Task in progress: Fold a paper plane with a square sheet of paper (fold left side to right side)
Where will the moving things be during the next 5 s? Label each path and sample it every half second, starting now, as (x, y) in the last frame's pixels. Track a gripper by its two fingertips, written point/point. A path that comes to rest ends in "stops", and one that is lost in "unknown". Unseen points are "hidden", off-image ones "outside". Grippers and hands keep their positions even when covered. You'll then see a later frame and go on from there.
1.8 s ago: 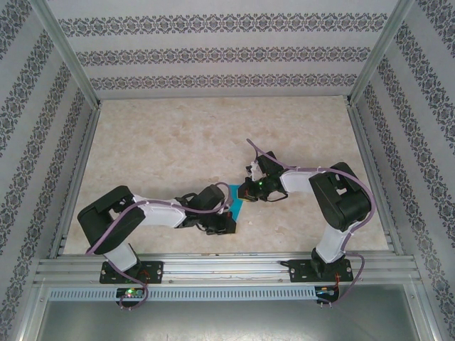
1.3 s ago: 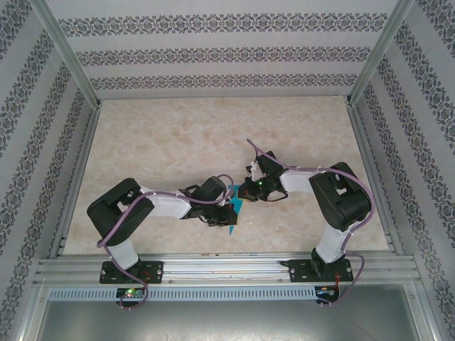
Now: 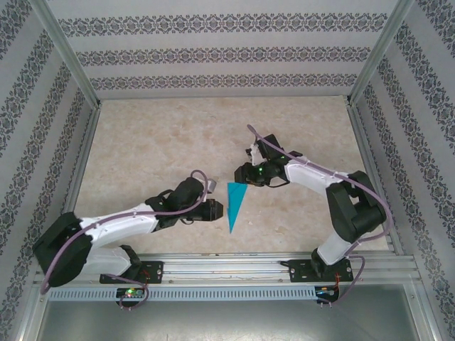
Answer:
blue paper plane: (235, 201) (235, 201) (235, 201) (235, 201) (235, 201) (235, 201) (237, 198) (250, 181) (233, 174) (221, 176) (221, 179)
robot's left gripper: (221, 211)/(224, 212) (189, 194)/(204, 196) (177, 190)/(199, 195) (171, 193)/(194, 200) (170, 193)/(193, 201) (170, 194)/(193, 201) (167, 187)/(191, 193) (161, 170)/(187, 173) (164, 157)/(188, 161) (175, 165)/(196, 174) (177, 167)/(198, 177)
robot's right gripper: (236, 180)/(244, 182) (241, 186)/(265, 185) (228, 189)/(254, 188) (231, 192)/(248, 192) (233, 195)/(243, 194) (237, 195)/(240, 195) (241, 190)/(242, 190) (257, 175)/(257, 175) (242, 167)/(243, 168) (228, 170)/(228, 170) (228, 174)/(228, 174)

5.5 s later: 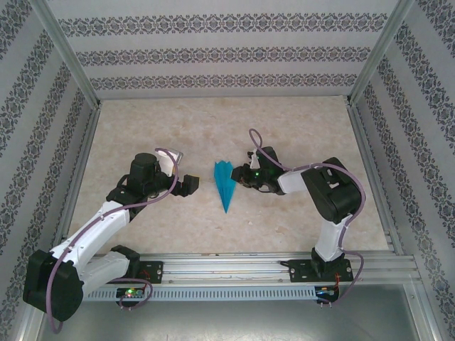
blue paper plane: (225, 182) (225, 182) (225, 182) (225, 182) (225, 182) (225, 182) (225, 182) (225, 182) (231, 152) (233, 142) (237, 146)
robot's left gripper: (178, 167)/(198, 178) (181, 168)/(200, 180) (177, 173)/(196, 187) stops
robot's right gripper: (231, 176)/(233, 178) (235, 172)/(246, 176) (223, 187)/(239, 188) (217, 186)/(234, 186) (221, 187)/(232, 187) (222, 188)/(228, 188) (221, 190)/(226, 189) (224, 192)/(226, 191) (231, 164)/(231, 164) (234, 150)/(235, 150) (238, 152)/(238, 152)

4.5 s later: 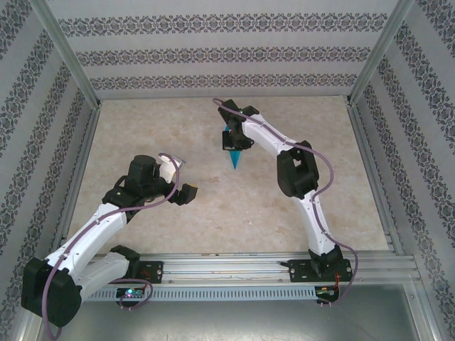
robot's right gripper: (234, 150)/(234, 150) (238, 152)/(238, 152) (238, 153)/(239, 153) (235, 153)/(241, 153) (235, 153)/(242, 153) (236, 152)/(243, 152) (235, 149)/(244, 149) (231, 152)/(251, 150) (239, 152)/(264, 150) (271, 164)/(297, 165) (305, 164)/(331, 170)

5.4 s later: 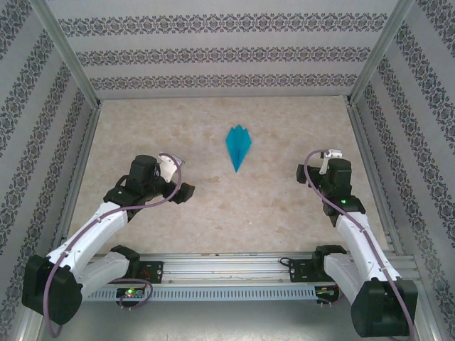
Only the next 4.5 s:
robot's left gripper: (172, 171)/(192, 186) (172, 171)/(192, 186) (173, 172)/(192, 187) (173, 173)/(192, 187) (170, 172)/(190, 186) (153, 166)/(179, 172) (131, 171)/(157, 171) (137, 168)/(162, 170) (138, 162)/(161, 163) (137, 161)/(161, 162)
robot's right gripper: (304, 166)/(330, 170) (302, 165)/(328, 168) (298, 163)/(322, 164) (292, 161)/(315, 160) (294, 153)/(317, 153) stops

